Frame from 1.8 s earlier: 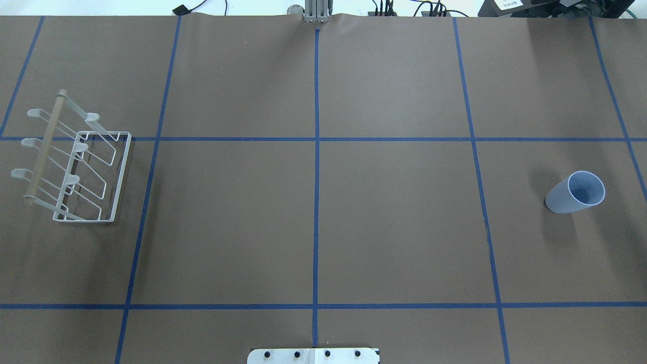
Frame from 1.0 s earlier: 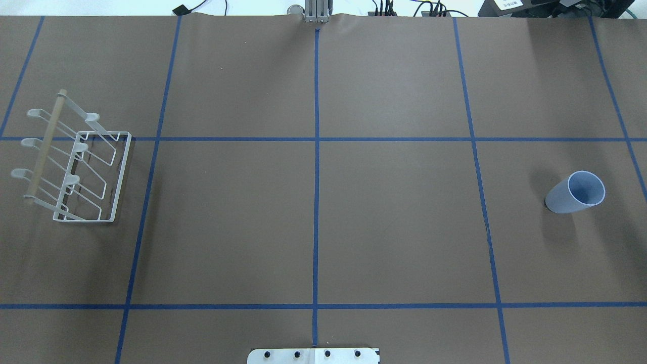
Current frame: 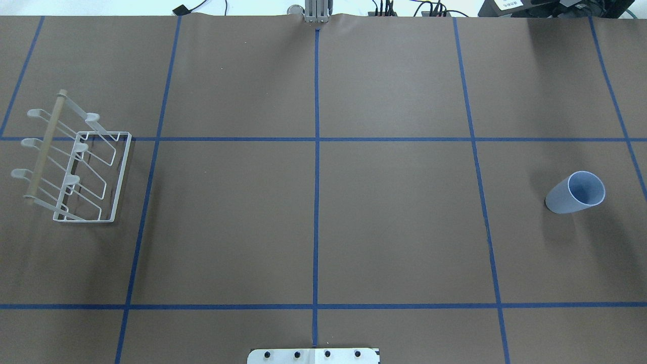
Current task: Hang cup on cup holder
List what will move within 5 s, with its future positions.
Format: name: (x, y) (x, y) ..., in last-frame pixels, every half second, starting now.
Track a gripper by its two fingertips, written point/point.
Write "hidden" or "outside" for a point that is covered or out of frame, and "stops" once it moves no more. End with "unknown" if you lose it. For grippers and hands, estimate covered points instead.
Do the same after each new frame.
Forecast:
light blue cup: (575, 192) (575, 192) (575, 192) (575, 192) (575, 192) (575, 192) (573, 191) (571, 180) (537, 143) (498, 128) (460, 123)
robot's left gripper: outside outside outside outside outside outside outside outside outside outside (9, 101)/(35, 90)
robot's right gripper: outside (568, 116)/(601, 108) (577, 147)/(606, 138) (585, 170)/(612, 159) (580, 183)/(607, 171) (578, 189)/(605, 177) (578, 186)/(592, 180) (582, 173)/(584, 173) (555, 141)/(556, 140) (499, 109)/(501, 109) (459, 115)/(460, 115)

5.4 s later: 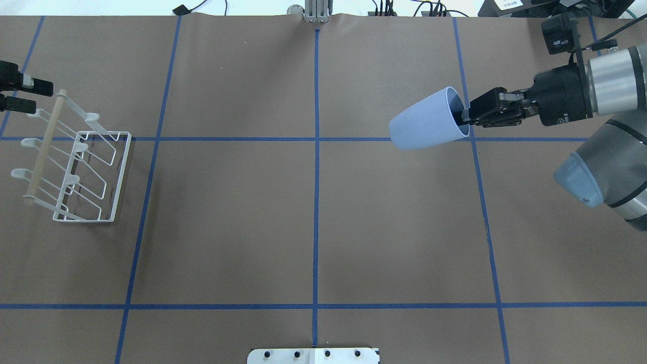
light blue cup: (431, 119) (421, 128) (382, 166) (355, 200) (348, 213) (346, 220) (345, 225) (344, 231) stops
robot's left gripper: (39, 106)/(54, 91) (93, 116)/(84, 91) (176, 141)/(146, 109) (246, 202)/(222, 175) (276, 237)/(262, 217) (292, 245)/(278, 225) (306, 242)/(293, 220) (312, 244)/(299, 221) (315, 243)/(303, 220) (318, 242)/(308, 221) (320, 242)/(311, 222)
robot's right gripper: (446, 123)/(447, 123) (437, 129)/(438, 130) (394, 167)/(394, 168) (367, 204)/(367, 204) (362, 211)/(362, 212) (358, 222)/(358, 222) (356, 228)/(356, 228) stops

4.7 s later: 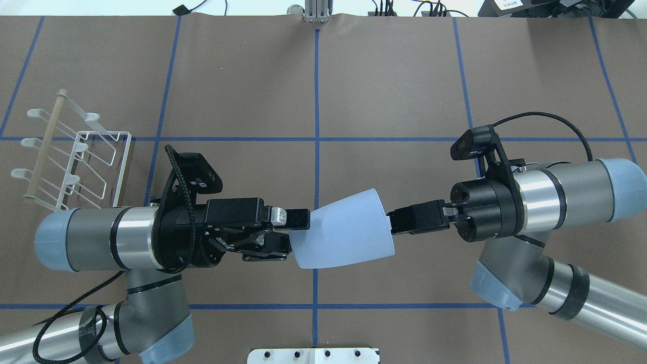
light blue cup: (344, 231) (344, 231) (344, 233) (336, 215) (326, 192) (273, 140) (185, 75) (122, 39) (73, 33) (31, 12) (48, 49)
robot's left gripper: (319, 242)/(310, 222) (319, 243)/(311, 222) (321, 244)/(314, 228) (320, 246)/(313, 229) (306, 210)/(302, 193) (248, 151)/(254, 131) (158, 80)/(172, 61) (90, 37)/(108, 27) (41, 23)/(62, 20) outside (7, 39)/(39, 44)
robot's right gripper: (356, 229)/(356, 229) (356, 229)/(356, 229) (356, 227)/(356, 228) (374, 216)/(370, 225) (436, 133)/(429, 149) (527, 63)/(534, 76) (603, 42)/(628, 42) outside outside outside outside

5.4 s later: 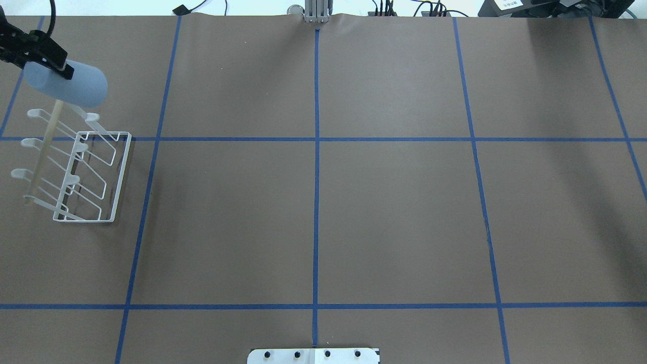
light blue cup: (68, 83) (75, 99) (72, 104) (70, 107) (69, 109) (72, 111) (79, 114) (86, 119) (93, 124) (101, 129) (104, 131)
robot's left gripper: (37, 68)/(70, 74) (49, 85)/(81, 92) (43, 89)/(75, 97) (45, 92)/(77, 101) (43, 92)/(76, 101) (47, 94)/(79, 104) (56, 98)/(87, 107) (63, 105)/(93, 114) (68, 111)/(99, 120) (45, 90)/(89, 104) outside/(28, 80)

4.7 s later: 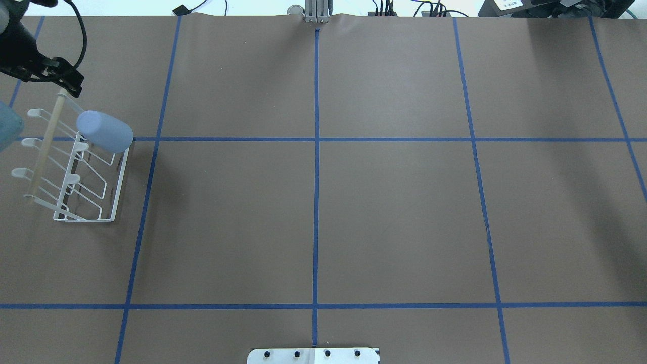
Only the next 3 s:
robot's left gripper: (31, 78)/(77, 92) outside outside outside outside stops

